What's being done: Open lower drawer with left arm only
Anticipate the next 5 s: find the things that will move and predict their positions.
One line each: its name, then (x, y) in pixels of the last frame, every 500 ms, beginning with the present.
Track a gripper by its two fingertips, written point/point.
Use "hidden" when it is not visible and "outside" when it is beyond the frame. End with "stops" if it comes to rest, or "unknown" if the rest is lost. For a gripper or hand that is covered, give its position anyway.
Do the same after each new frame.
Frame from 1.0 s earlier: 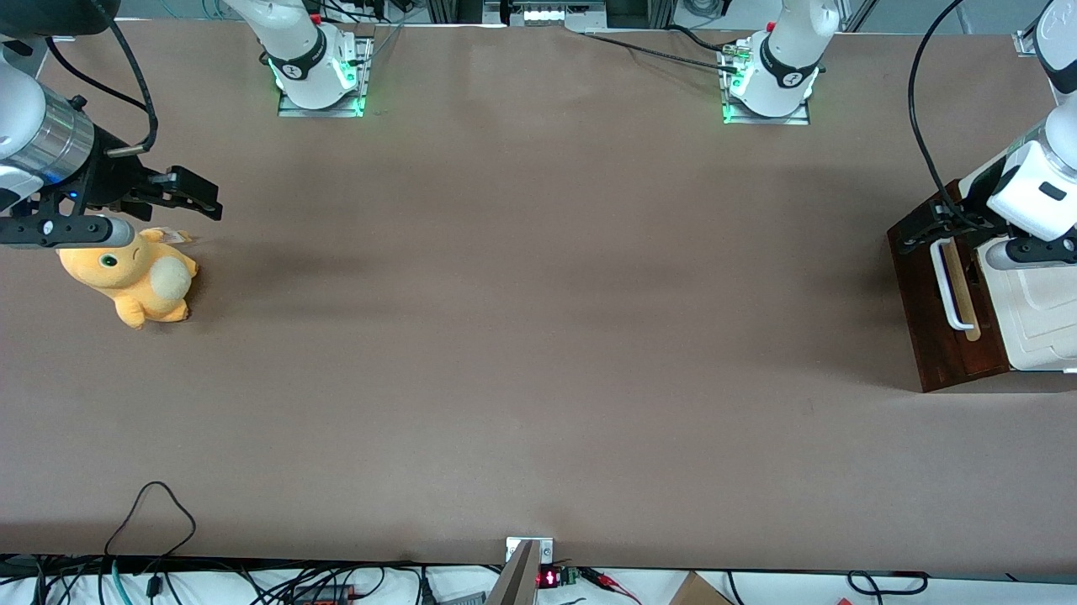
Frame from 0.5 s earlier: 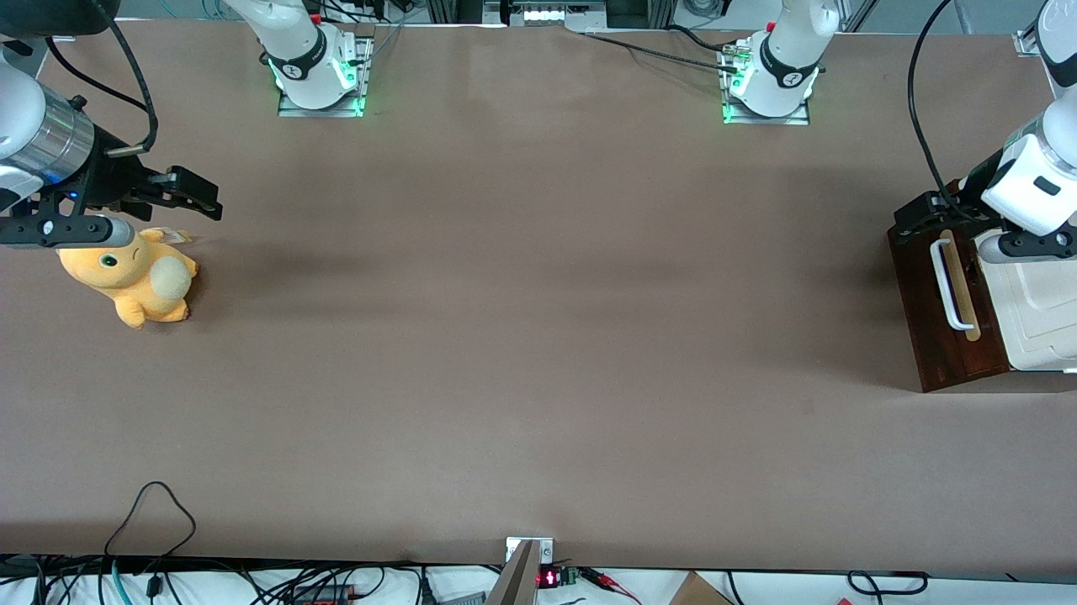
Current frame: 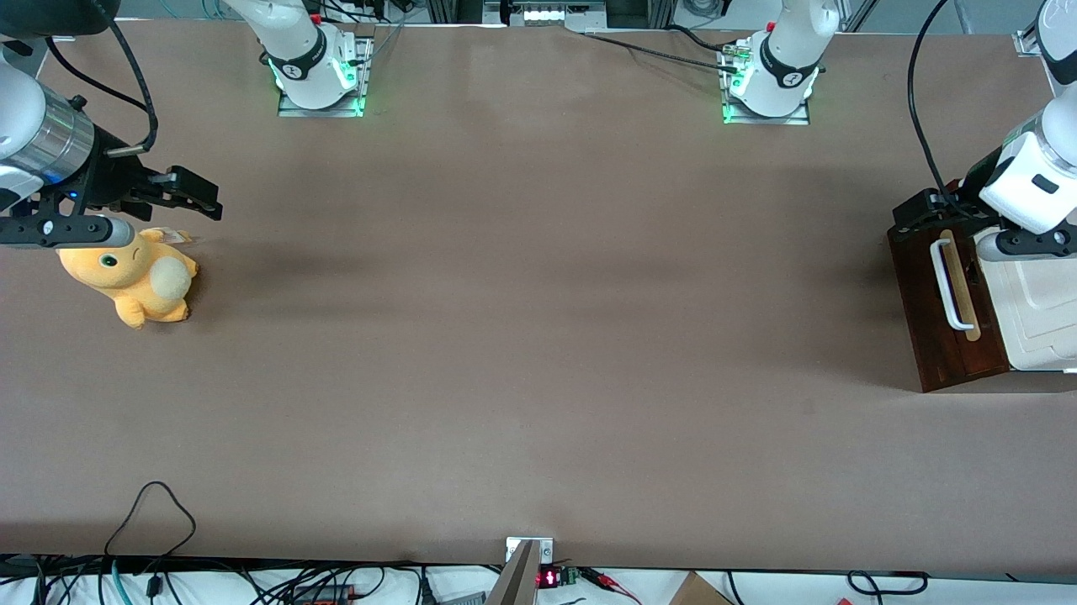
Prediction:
gripper: (896, 235)/(962, 232) (895, 230)/(960, 229) (914, 232)/(985, 229) (907, 241)/(979, 226) (897, 246)/(954, 228) (898, 259)/(946, 248) (916, 272)/(959, 266) (917, 274)/(955, 267) (928, 274)/(964, 267) (934, 273)/(960, 267) (943, 272)/(957, 269)

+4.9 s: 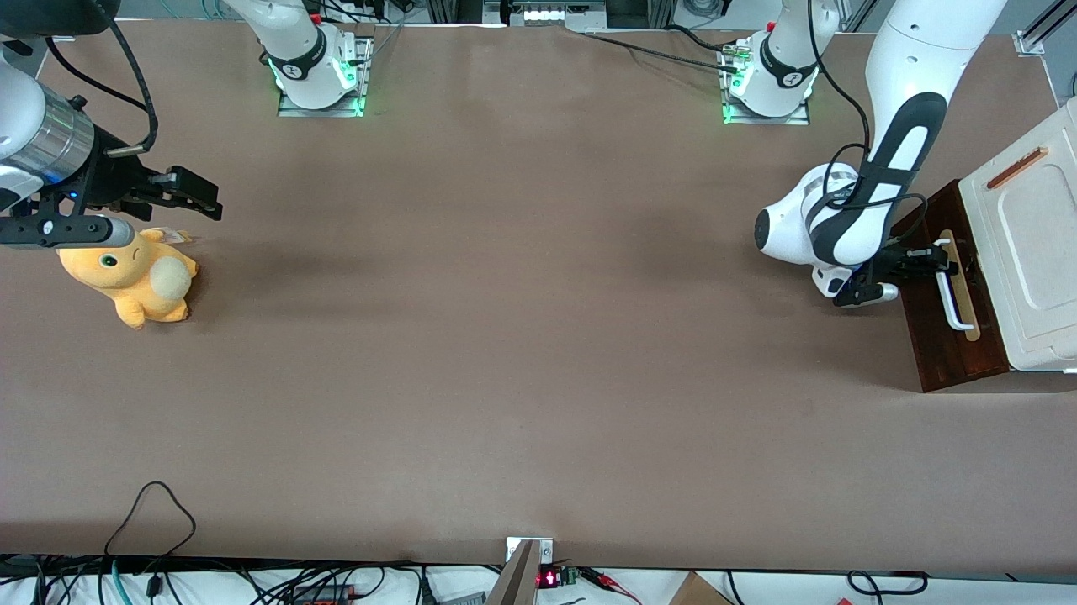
wooden drawer with white handle: (1015, 287) (1013, 287) (1007, 287) (998, 287) (979, 288) (950, 289) (934, 289) stops
gripper: (943, 272)/(957, 269) (949, 272)/(957, 270) (947, 273)/(952, 271) (936, 275)/(940, 274) (918, 277)/(922, 275) (881, 280)/(885, 279) (860, 284)/(875, 280) (832, 290)/(874, 279) (829, 286)/(876, 275) (827, 276)/(891, 266) (870, 244)/(936, 240)

